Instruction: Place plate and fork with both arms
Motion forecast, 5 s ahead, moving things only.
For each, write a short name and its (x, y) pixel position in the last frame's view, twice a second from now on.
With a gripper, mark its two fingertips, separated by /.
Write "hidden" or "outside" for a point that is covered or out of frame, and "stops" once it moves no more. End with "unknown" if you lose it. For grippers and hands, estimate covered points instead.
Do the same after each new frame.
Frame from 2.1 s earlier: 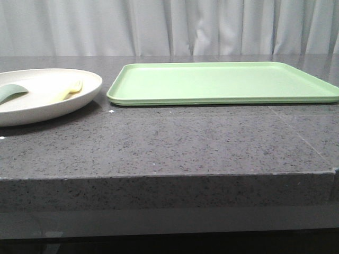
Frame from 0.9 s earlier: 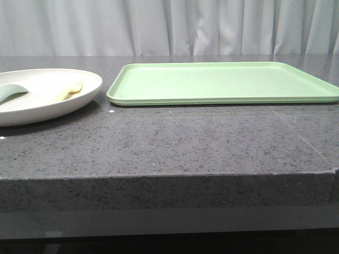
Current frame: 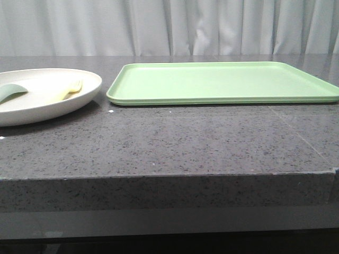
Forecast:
cream plate: (33, 97) (33, 97) (33, 97) (33, 97) (33, 97) (33, 97) (34, 96) (36, 96) (35, 91) (43, 79) (115, 58)
yellow fork: (65, 93) (65, 93) (65, 93) (65, 93) (65, 93) (65, 93) (66, 93) (68, 93) (65, 91) (73, 81) (146, 57)
grey-green spoon: (6, 94) (6, 94) (6, 94) (6, 94) (6, 94) (6, 94) (8, 93) (10, 92) (8, 86) (17, 74) (92, 56)

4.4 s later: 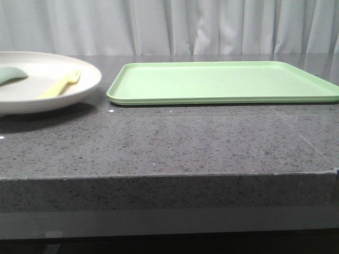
cream plate: (30, 83) (102, 62) (174, 41) (218, 56) (218, 73) stops
yellow fork: (60, 85) (133, 62) (206, 38) (244, 58) (243, 75) stops
grey-green spoon: (4, 77) (78, 59) (153, 42) (195, 58) (196, 73) stops
robot's left gripper: outside outside outside (148, 21)/(149, 20) (152, 35)/(154, 33) (148, 33)/(159, 26) outside outside outside stops

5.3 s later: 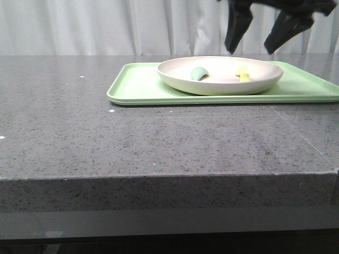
yellow fork: (244, 77) (244, 77) (243, 77) (240, 77) (240, 56) (282, 48) (301, 62) (300, 80) (300, 83) stops
robot's right gripper: (237, 40)/(268, 47) (227, 75)/(256, 80) (230, 78)/(257, 83) (238, 80)/(250, 82) (238, 57)/(250, 60) (266, 41)/(278, 43) (298, 63)/(311, 64) (295, 79)/(308, 80) (303, 36)/(320, 37) outside outside

